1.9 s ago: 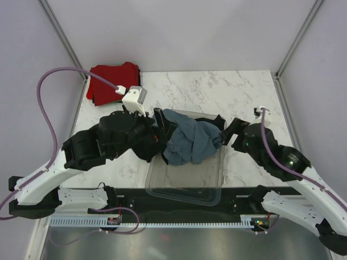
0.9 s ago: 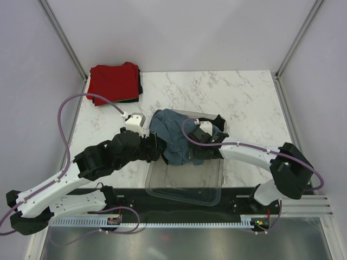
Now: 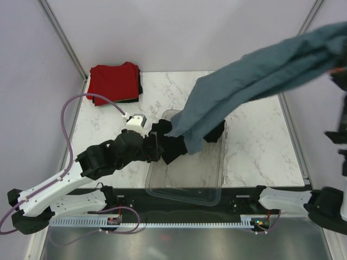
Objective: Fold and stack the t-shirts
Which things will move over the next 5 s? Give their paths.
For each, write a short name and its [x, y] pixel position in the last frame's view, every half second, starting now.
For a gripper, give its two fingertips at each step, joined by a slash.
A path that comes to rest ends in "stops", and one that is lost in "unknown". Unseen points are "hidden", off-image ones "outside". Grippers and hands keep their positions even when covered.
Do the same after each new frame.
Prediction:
blue-grey t-shirt: [263, 79] [296, 150] [296, 154] [271, 159] [263, 161] [260, 160] [252, 157] [180, 95] [190, 136] [191, 140] [192, 140]
clear plastic bin: [187, 157] [180, 153] [162, 144] [133, 137] [127, 136] [116, 137] [87, 137] stops
black t-shirt: [185, 135] [178, 133] [159, 126] [128, 120] [115, 121] [100, 125] [82, 123] stops
robot's left gripper: [144, 146]/[162, 148] [138, 150]/[156, 148] [142, 140]/[142, 140] [85, 142]/[102, 138] [116, 115]/[133, 113] [160, 134]/[173, 136] [125, 145]/[140, 142] [126, 135]/[141, 131] [126, 138]/[140, 133] [135, 151]/[146, 146] [147, 161]/[156, 158]
robot's right gripper: outside [326, 76]/[326, 76] [316, 96]/[316, 96] [239, 106]/[239, 106] [237, 112]/[237, 112] [239, 116]/[239, 116] [209, 115]/[209, 115] [199, 46]/[199, 46] [247, 123]/[247, 123] [241, 131]/[241, 131] [240, 135]/[240, 135]

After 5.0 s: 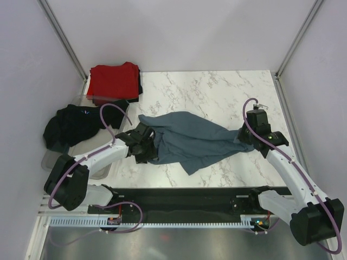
blue-grey t-shirt: [192, 140] [196, 140] [198, 138] [193, 127] [194, 128] [196, 142] [196, 142] [196, 142] [196, 141] [199, 137] [200, 140]
robot's left gripper: [147, 161]/[156, 159] [158, 162]/[164, 161] [165, 117]/[165, 117] [148, 82]/[148, 82] [145, 82]/[145, 82] [155, 126]/[166, 125] [174, 174]/[184, 177] [178, 178]/[187, 179] [185, 176]/[185, 176] [185, 148]/[185, 148] [174, 134]/[183, 135]
robot's right gripper: [240, 135]/[240, 135] [240, 138]/[240, 138] [248, 123]/[248, 123] [276, 112]/[276, 112] [275, 118]/[275, 118] [249, 128]/[258, 133] [254, 142]/[261, 147] [249, 142]/[256, 149] [257, 138]/[257, 138] [264, 133]/[264, 133] [255, 132]/[261, 137]

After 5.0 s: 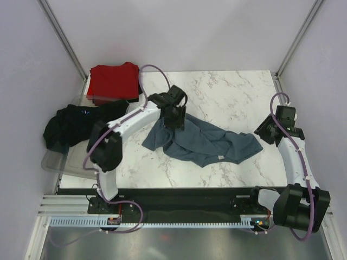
blue-grey t-shirt: [200, 140] [200, 140] [200, 140] [201, 139] [200, 135] [190, 128] [203, 125] [214, 122] [223, 126] [215, 126] [209, 126]
robot's left gripper: [175, 130]/[184, 130] [167, 138]/[176, 139] [159, 145]/[169, 145] [167, 135]/[167, 135] [141, 94]/[141, 94] [124, 116]/[124, 116] [132, 105]/[132, 105] [103, 106]/[103, 106] [123, 103]/[123, 103] [138, 130]/[146, 124] [137, 147]/[144, 142]
robot's right gripper: [255, 132]/[261, 136] [232, 136]/[239, 140] [234, 145]/[242, 149] [243, 149]/[243, 149] [268, 103]/[268, 103] [278, 106]/[278, 106] [246, 72]/[246, 72] [331, 74]/[331, 74] [307, 38]/[307, 38] [231, 87]/[247, 90] [242, 118]/[259, 126]

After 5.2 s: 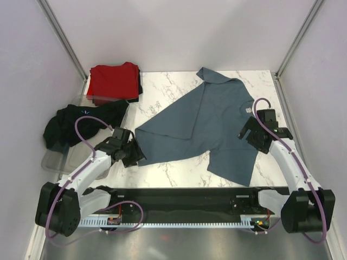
blue-grey t-shirt: [209, 126] [209, 126] [209, 125] [209, 123] [209, 123] [210, 124] [209, 117] [220, 128] [238, 150] [211, 158] [218, 160]
robot's left gripper: [137, 163]/[145, 158] [139, 164]/[146, 160] [147, 157]/[147, 157] [147, 155]/[147, 155] [147, 153]/[147, 153] [147, 152]/[147, 152] [149, 151]/[149, 151] [133, 106]/[133, 106] [102, 102]/[102, 102] [84, 120]/[84, 120] [74, 126]/[74, 126]
robot's right gripper: [240, 138]/[256, 148] [249, 146]/[263, 159] [241, 153]/[253, 166] [231, 129]/[243, 139] [251, 150]/[263, 161] [242, 155]/[250, 163] [244, 161]/[244, 161] [294, 78]/[294, 78] outside outside outside

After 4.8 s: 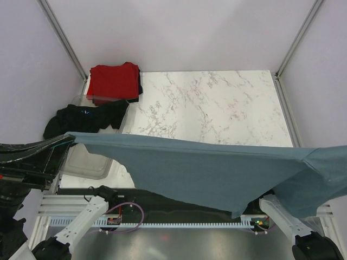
blue-grey t-shirt: [222, 172] [210, 135] [199, 118] [196, 116] [198, 117] [202, 119] [204, 119] [204, 119] [200, 115] stops
robot's left gripper: [72, 130]/[72, 130] [135, 76]/[135, 76] [138, 106]/[150, 100] [138, 137]/[149, 132] [138, 139]/[149, 133] [140, 145]/[151, 139] [134, 152]/[144, 147] [136, 147]/[137, 146] [139, 142]/[139, 142] [141, 142]/[141, 142] [141, 143]/[141, 143]
robot's right gripper: outside [279, 28]/[287, 33] [245, 101]/[262, 108] [236, 128]/[252, 137] [235, 138]/[248, 149] [249, 145]/[261, 159] [243, 144]/[256, 157] [234, 159]/[248, 171] [226, 135]/[240, 144] [243, 138]/[258, 149] [247, 142]/[260, 153]

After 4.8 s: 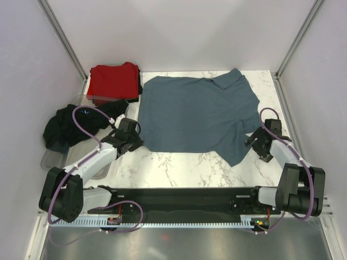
robot's left gripper: [141, 143]/[141, 143] [141, 143]/[141, 143] [141, 143]/[141, 143] [141, 142]/[141, 142] [138, 145]/[138, 145] [137, 146]/[137, 146] [138, 129]/[138, 129] [135, 128]/[135, 128] [137, 127]/[137, 127] [133, 118]/[144, 109] [136, 146]/[149, 138]
robot's right gripper: [247, 146]/[260, 157] [251, 134]/[259, 142] [249, 137]/[253, 142] [250, 145]/[250, 145] [262, 150]/[262, 150] [270, 130]/[270, 130] [254, 108]/[254, 108] [251, 102]/[251, 102] [250, 97]/[250, 97] [247, 103]/[259, 113] [250, 133]/[260, 144]

